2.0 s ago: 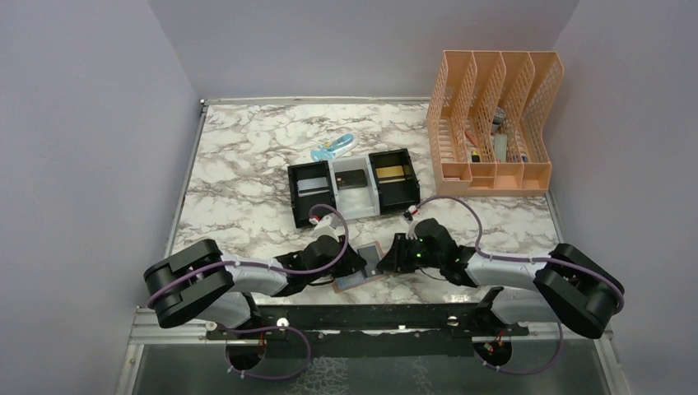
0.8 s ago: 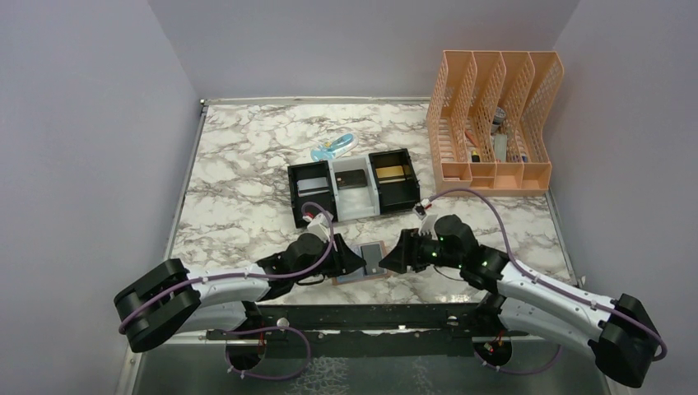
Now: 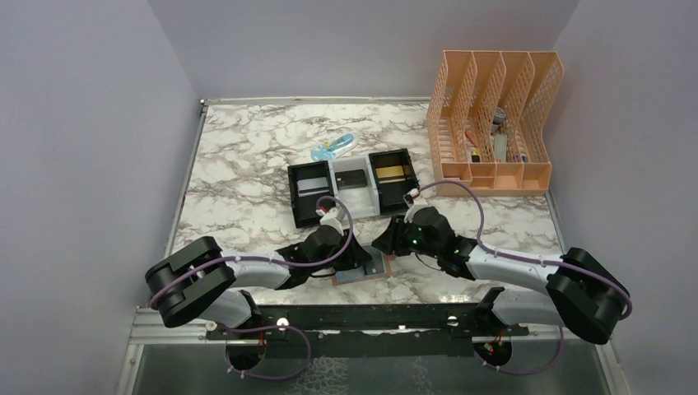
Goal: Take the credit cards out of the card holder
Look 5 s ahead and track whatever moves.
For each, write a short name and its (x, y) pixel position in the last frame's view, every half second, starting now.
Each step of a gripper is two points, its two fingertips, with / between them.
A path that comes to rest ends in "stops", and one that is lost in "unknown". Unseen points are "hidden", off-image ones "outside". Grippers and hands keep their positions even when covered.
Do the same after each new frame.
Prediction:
robot's right gripper: (373, 243)/(380, 242) (377, 254)/(383, 253) (377, 254)/(382, 254) (377, 256)/(381, 256) (377, 255)/(382, 255) (378, 257)/(383, 257) (370, 255)/(375, 254) stops

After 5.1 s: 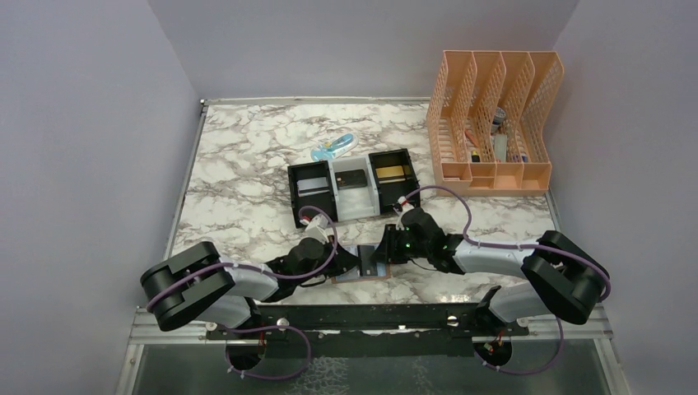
black credit card: (368, 261) (363, 261) (363, 261) (364, 260) (364, 260) (361, 261) (362, 260) (359, 256) (342, 253) (325, 250) (330, 243)
robot's left gripper: (360, 259)/(360, 259) (356, 259)/(356, 259) (356, 259)/(357, 258) (361, 259)/(362, 258) (358, 259)/(358, 259) (358, 259)/(358, 259) (362, 261)/(363, 261) (357, 257)/(357, 257) (335, 247)/(335, 247) (324, 251)/(324, 251) (330, 245)/(330, 245)
robot's right gripper: (373, 256)/(378, 256) (372, 258)/(378, 258) (368, 258)/(374, 258) (368, 258)/(374, 257) (368, 257)/(375, 257) (365, 255)/(371, 253) (366, 259)/(372, 258) (368, 257)/(374, 256) (356, 258)/(361, 256) (364, 257)/(371, 255) (365, 238)/(382, 235)

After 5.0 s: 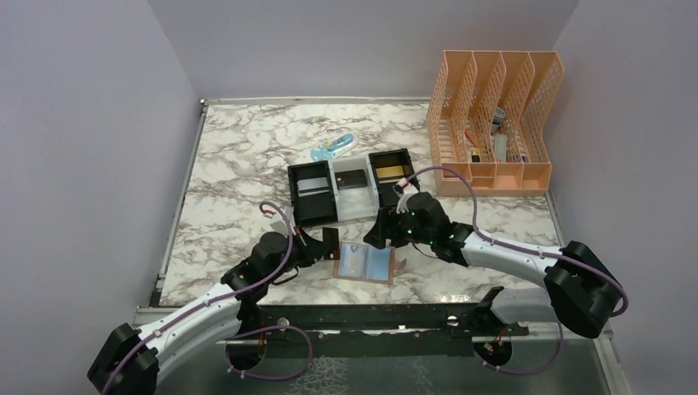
black credit card: (330, 243) (341, 241) (342, 243) (343, 244) (344, 244) (357, 225) (383, 198) (371, 186) (361, 177) (360, 178) hidden
robot's left gripper: (330, 245)/(330, 245) (339, 243)/(339, 243) (339, 243)/(339, 243) (341, 245)/(341, 245) (340, 245)/(340, 245) (335, 241)/(345, 242) (289, 220)/(319, 216) (253, 213)/(287, 207) (243, 215)/(276, 205) stops
robot's right gripper: (365, 238)/(382, 234) (354, 246)/(361, 241) (350, 249)/(351, 246) (345, 244)/(345, 243) (347, 247)/(347, 247) (362, 223)/(362, 222) (386, 202)/(387, 201) (372, 187)/(373, 187) (362, 180)/(363, 179) (361, 178)/(362, 177) (359, 171)/(360, 170)

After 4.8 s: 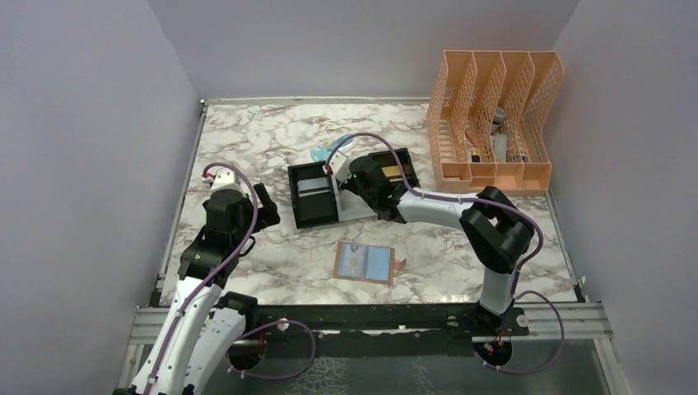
robot's left gripper: (241, 214)/(274, 204) (243, 213)/(275, 204) (244, 213)/(276, 204) (246, 213)/(278, 204) (246, 213)/(278, 204) (248, 212)/(280, 204) (252, 211)/(284, 205) (287, 215)/(312, 215) (325, 244)/(341, 246) (339, 249)/(349, 250) (346, 255)/(350, 256)
robot's right gripper: (360, 174)/(361, 173) (359, 173)/(360, 172) (357, 176)/(358, 174) (355, 181)/(358, 174) (356, 184)/(358, 176) (361, 170)/(372, 160) (373, 213)/(386, 208) (365, 249)/(374, 246) (361, 256)/(368, 255) stops

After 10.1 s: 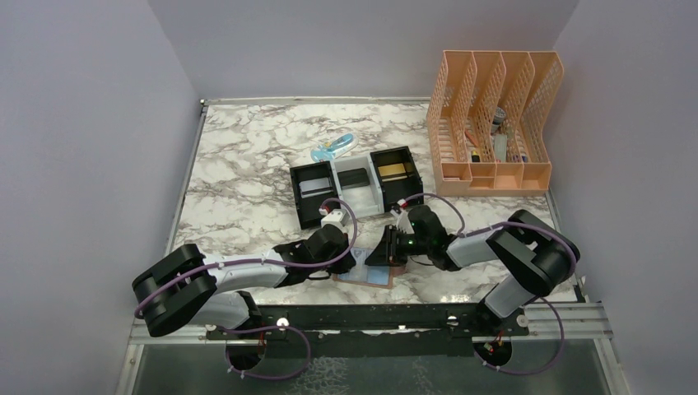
robot's left gripper: (353, 261)/(355, 262) (351, 261)/(353, 262) (345, 261)/(349, 261) (346, 261)/(349, 261) (344, 262)/(347, 262) (339, 262)/(344, 263) (344, 261)/(347, 261) (342, 263)/(345, 264) (338, 265)/(341, 265) stops
robot's right gripper: (366, 261)/(369, 262) (361, 259)/(364, 260) (362, 259)/(363, 260) (359, 259)/(363, 259) (359, 261)/(360, 261) (359, 261)/(361, 261) (357, 261)/(360, 262) (362, 263)/(365, 264) (359, 266)/(363, 266) (354, 265)/(358, 265) (355, 265)/(356, 265)

